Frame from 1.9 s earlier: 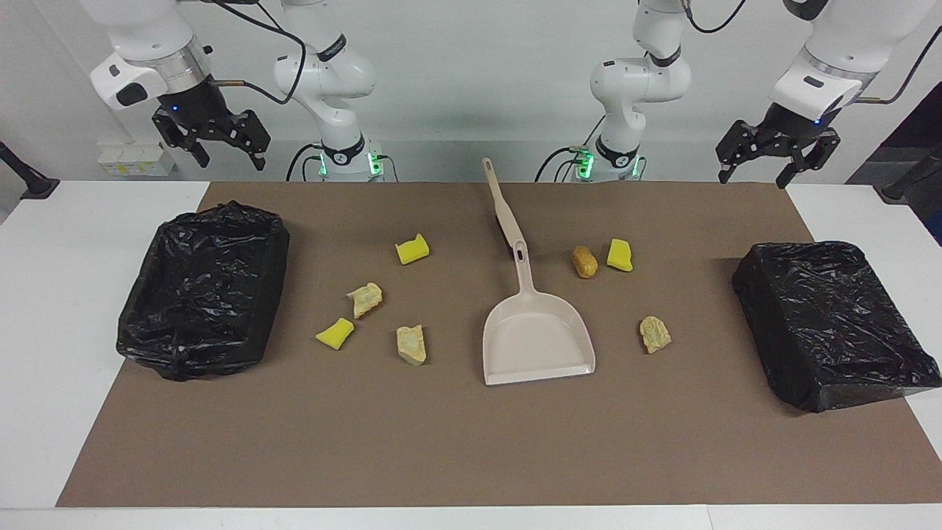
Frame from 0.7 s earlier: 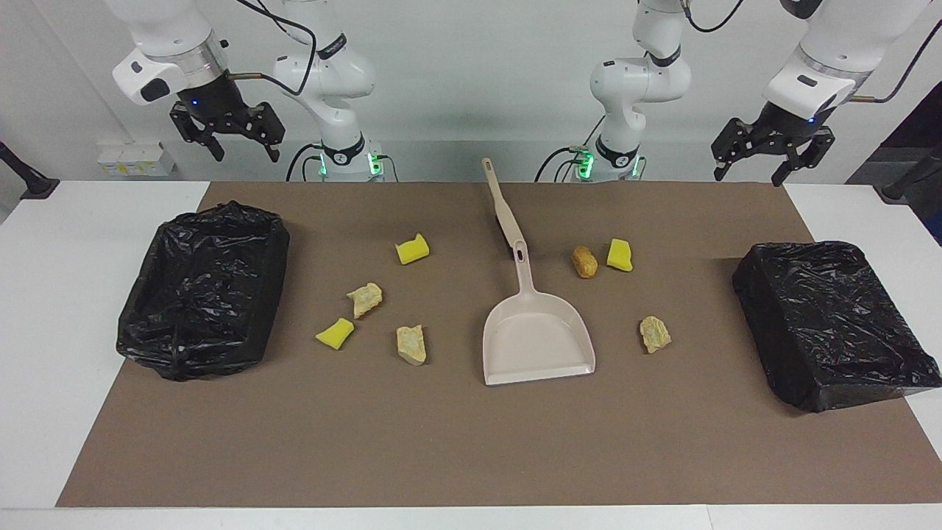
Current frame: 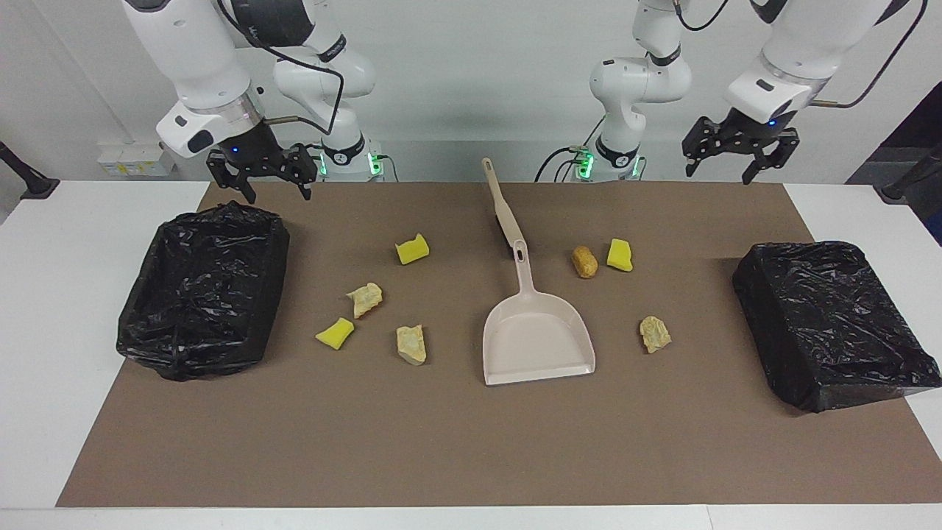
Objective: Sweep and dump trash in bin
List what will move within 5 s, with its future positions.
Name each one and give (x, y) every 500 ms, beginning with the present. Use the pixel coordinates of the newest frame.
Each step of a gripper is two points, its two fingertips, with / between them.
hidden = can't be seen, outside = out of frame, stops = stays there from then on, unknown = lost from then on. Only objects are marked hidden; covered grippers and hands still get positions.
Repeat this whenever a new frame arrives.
beige hand brush: (502, 209) (502, 209) (502, 209) (502, 209) (501, 215) (532, 223) (592, 250) (650, 273) (679, 293) (685, 320) (675, 315)
robot's left gripper: (691, 173)/(743, 179) (574, 178)/(619, 183) (497, 175)/(534, 177) (473, 180)/(506, 180) (486, 186)/(499, 186) (523, 188)/(534, 188) (596, 215)/(608, 217) (648, 235)/(659, 237) (672, 247)/(684, 248) (691, 280)/(703, 284) (687, 278)/(698, 283)
robot's right gripper: (256, 201)/(307, 198) (297, 236)/(346, 229) (356, 253)/(403, 246) (407, 263)/(452, 258) (420, 264)/(464, 259) (423, 265)/(467, 260) (451, 268)/(493, 265) (494, 265)/(533, 264) (504, 276)/(527, 274) (509, 278)/(522, 277) (485, 271)/(497, 266)

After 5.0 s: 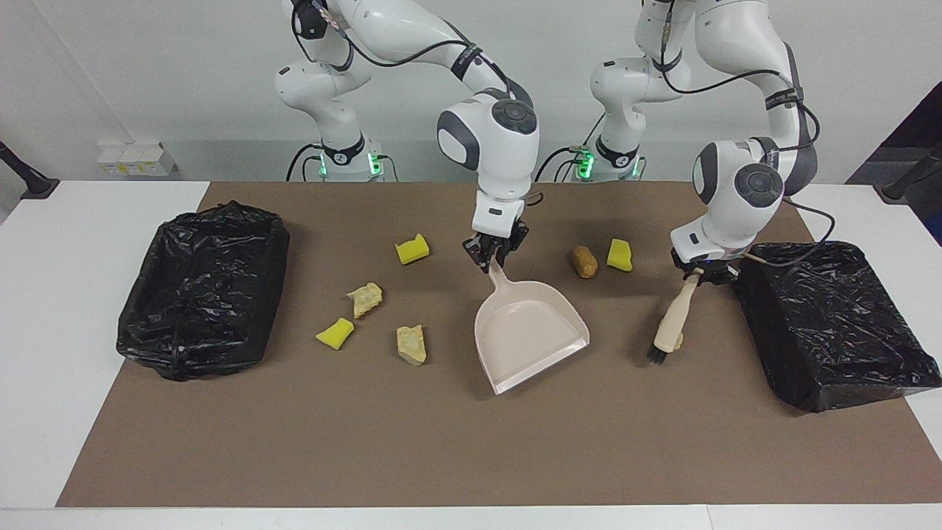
beige dustpan: (527, 325) (502, 306) (504, 287) (515, 277) (514, 275) (514, 275) (513, 275) (510, 273) (494, 278) (443, 283) (339, 282)
beige hand brush: (676, 315) (633, 281) (641, 250) (661, 230) (642, 247) (608, 263) (565, 255) (561, 246) (596, 242) (624, 236) (581, 221)
brown bread roll: (584, 261) (584, 261) (584, 261) (584, 261) (584, 261) (568, 261) (525, 247) (515, 245) (496, 249) (449, 250) (354, 246)
yellow sponge piece: (620, 255) (620, 255) (620, 255) (620, 255) (620, 255) (587, 269) (540, 263) (523, 262) (500, 267) (453, 271) (351, 270)
pale bread chunk: (670, 337) (619, 295) (615, 293) (615, 293) (615, 293) (601, 301) (556, 296) (540, 296) (518, 300) (474, 305) (370, 306)
robot's left gripper: (687, 278)/(699, 284) (655, 242)/(665, 249) (647, 207)/(659, 211) (641, 191)/(652, 189) (616, 216)/(626, 213) (587, 231)/(596, 229) (542, 219)/(552, 219) (531, 199)/(542, 199) (577, 206)/(588, 205) (622, 195)/(635, 195) (566, 180)/(578, 181)
robot's right gripper: (485, 271)/(497, 266) (449, 265)/(457, 256) (450, 257)/(455, 247) (465, 261)/(467, 250) (463, 262)/(465, 251) (463, 262)/(465, 251) (461, 261)/(463, 250) (460, 260)/(462, 249) (442, 269)/(443, 258) (396, 277)/(397, 265) (275, 280)/(280, 266)

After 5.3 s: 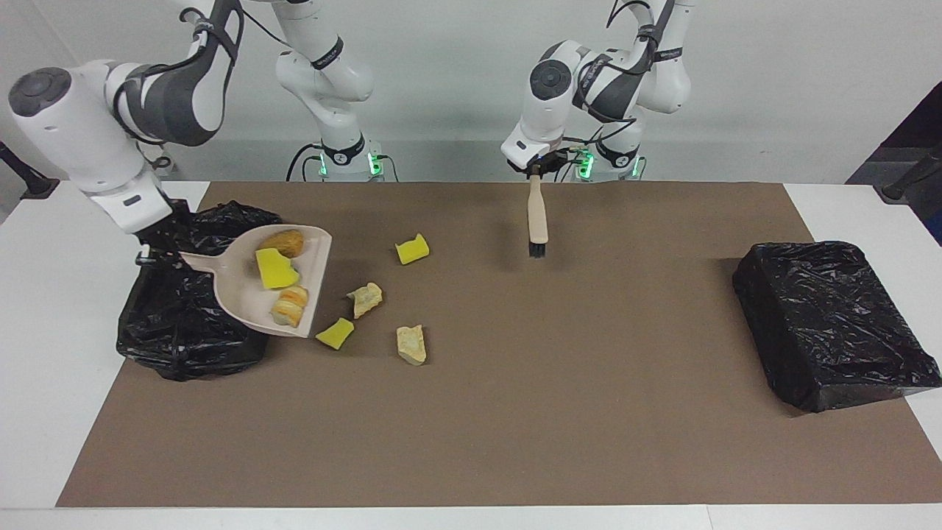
beige dustpan: (262, 280) (182, 264) (153, 255) (134, 235) (184, 247) (285, 286) (383, 327) (462, 343) (516, 343) (523, 340) (523, 340)
beige hand brush: (537, 212) (520, 205) stops
brown bread roll: (283, 243) (211, 233) (217, 247) (243, 258) (243, 258) hidden (243, 258) stops
yellow sponge piece: (275, 268) (205, 258) (218, 272) (240, 280) (240, 280) hidden (240, 280) stops
pale bread chunk: (290, 306) (209, 295) (206, 304) (228, 309) stops
robot's left gripper: (530, 177)/(540, 177) (510, 171)/(520, 171) (511, 171)/(520, 172) (508, 170)/(517, 171) (506, 173)/(520, 173) (517, 193)/(553, 192) (621, 191)/(667, 197) (695, 178)/(749, 185) stops
robot's right gripper: (189, 270)/(196, 257) (91, 238)/(99, 225) (88, 236)/(96, 222) (31, 185)/(39, 171) (93, 205)/(104, 193) (215, 234)/(230, 224) (349, 264)/(364, 259) (444, 280)/(459, 278) (510, 283)/(524, 283) (500, 285)/(530, 286) (420, 290)/(467, 289)

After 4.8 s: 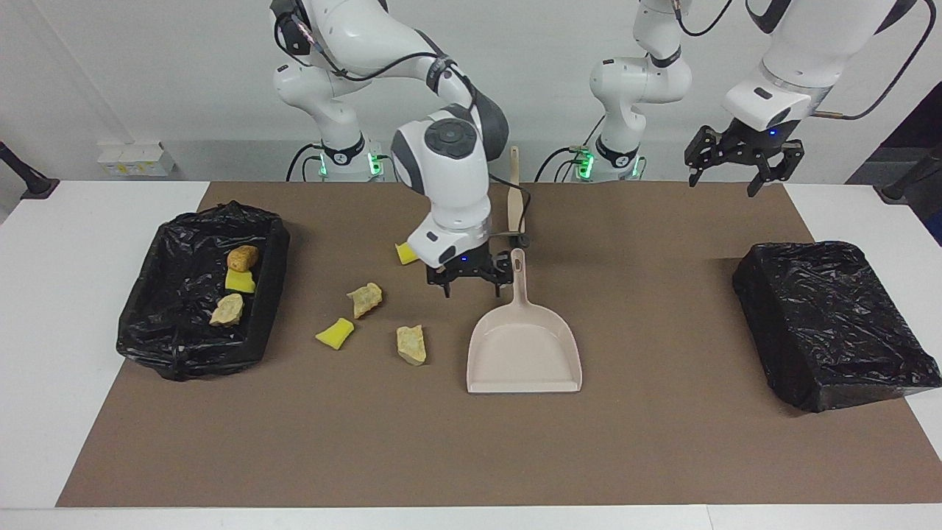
beige dustpan: (523, 340) (523, 340) (523, 340) (523, 340) (523, 340) (518, 341) (525, 342) (552, 343) (583, 340) stops
robot's left gripper: (696, 183)/(750, 191) (695, 183)/(749, 191) (637, 192)/(689, 201) (532, 238)/(577, 245) (498, 281)/(538, 286) (509, 286)/(527, 288) (533, 282)/(546, 286) (589, 293)/(600, 302) (637, 306)/(644, 318) (636, 301)/(648, 322) (629, 297)/(646, 327)
robot's right gripper: (454, 294)/(500, 294) (342, 275)/(393, 271) (225, 250)/(279, 248) (181, 200)/(236, 201) (191, 200)/(245, 201) (186, 194)/(239, 196) (184, 193)/(236, 195) (269, 205)/(319, 204) (366, 210)/(411, 212) (453, 201)/(492, 206) (490, 177)/(524, 183)

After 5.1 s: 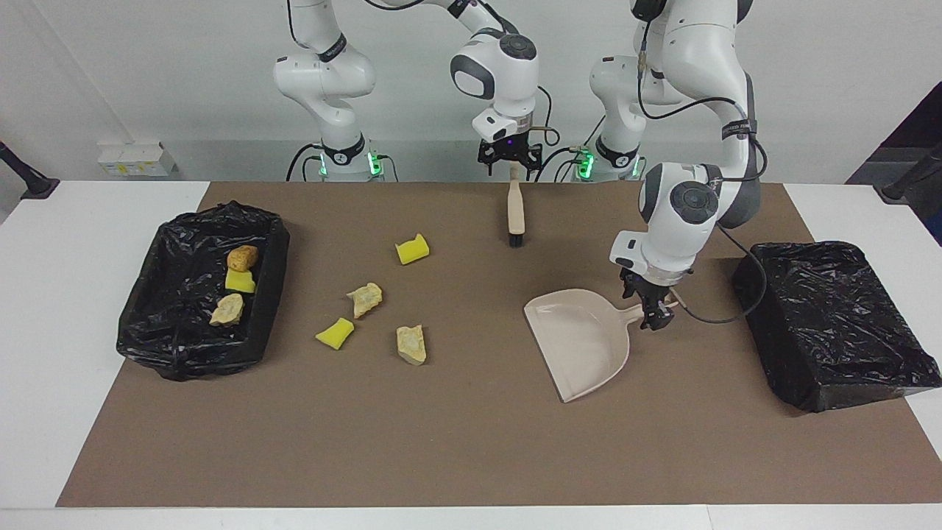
beige dustpan: (586, 337) (583, 336) (585, 327) (581, 317) (585, 318) (586, 319) (576, 319) (552, 321) (543, 323) (541, 319) (540, 313)
beige hand brush: (515, 203) (515, 203) (515, 203) (514, 207) (489, 229) (418, 271) (338, 305) (318, 303) (367, 303) (411, 303) (455, 302)
pale bread chunk: (365, 299) (365, 299) (365, 299) (365, 299) (365, 299) (365, 299) (365, 299) (369, 298) (399, 291) (437, 290) (477, 290)
yellow sponge wedge: (336, 333) (336, 333) (336, 333) (336, 333) (336, 333) (336, 333) (336, 333) (341, 332) (379, 324) (426, 326) (475, 331)
pale bread chunk: (411, 344) (411, 344) (411, 344) (411, 344) (411, 344) (411, 344) (411, 344) (411, 344) (412, 344) (436, 352) (465, 361)
robot's left gripper: (628, 299)/(645, 327) (628, 310)/(635, 321) (634, 302)/(641, 313) (630, 294)/(636, 305) (633, 294)/(639, 306) (634, 294)/(641, 306) (628, 294)/(635, 305) (597, 297)/(603, 309) (590, 303)/(595, 315) (585, 296)/(589, 307) (585, 294)/(589, 304)
robot's right gripper: (492, 175)/(526, 179) (492, 174)/(525, 177) (497, 174)/(522, 175) (510, 176)/(519, 177) (495, 194)/(505, 196) (428, 228)/(440, 230) (336, 262)/(348, 264) (323, 261)/(334, 264) (375, 265)/(385, 267) (419, 270)/(429, 273) (461, 269)/(471, 271)

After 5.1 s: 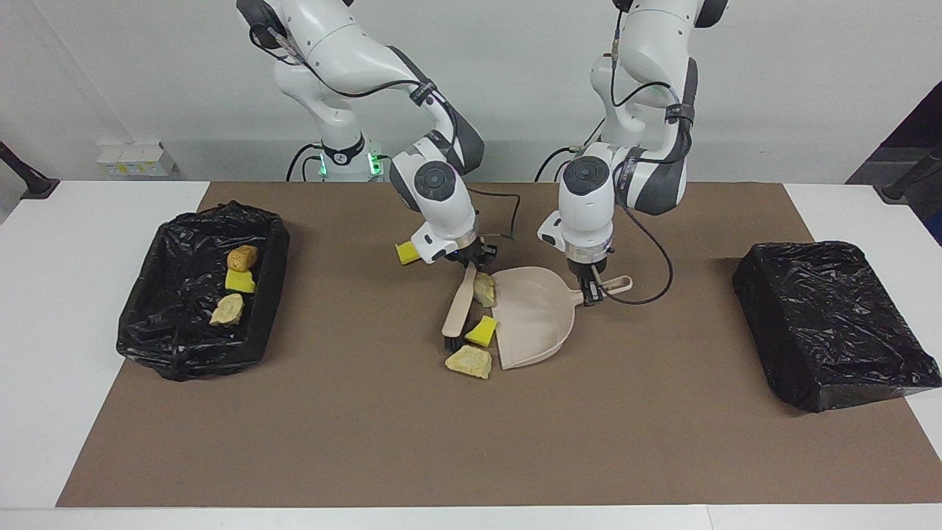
beige dustpan: (540, 312) (540, 312) (549, 318) (557, 322) stops
beige hand brush: (461, 302) (483, 288) (462, 273) (426, 246) (390, 218) (399, 224) (434, 251) (471, 273) (472, 279) (467, 282) (464, 284)
yellow sponge piece: (412, 249) (412, 249) (412, 249) (412, 249) (412, 249) (419, 250) (453, 268) (485, 298) (501, 310) (513, 318) (520, 322)
pale bread chunk: (483, 290) (500, 286) (503, 287) (507, 291) (508, 292) (508, 292) (508, 292) (524, 299) (535, 303) (545, 306) (551, 308)
yellow sponge wedge: (481, 331) (509, 321) (520, 329) (529, 335) (530, 336) (530, 336) (530, 336) (530, 336) (531, 341) (533, 348) (534, 352)
robot's left gripper: (585, 294)/(589, 305) (586, 294)/(590, 305) (595, 297)/(600, 307) (602, 298)/(608, 309) stops
robot's right gripper: (469, 267)/(478, 268) (488, 253)/(498, 253) (463, 228)/(474, 229) (428, 207)/(439, 209) (400, 180)/(410, 183) (407, 189)/(416, 192) (448, 214)/(457, 217) (489, 241)/(498, 245) (528, 243)/(537, 246) (501, 230)/(511, 231) (428, 266)/(439, 265)

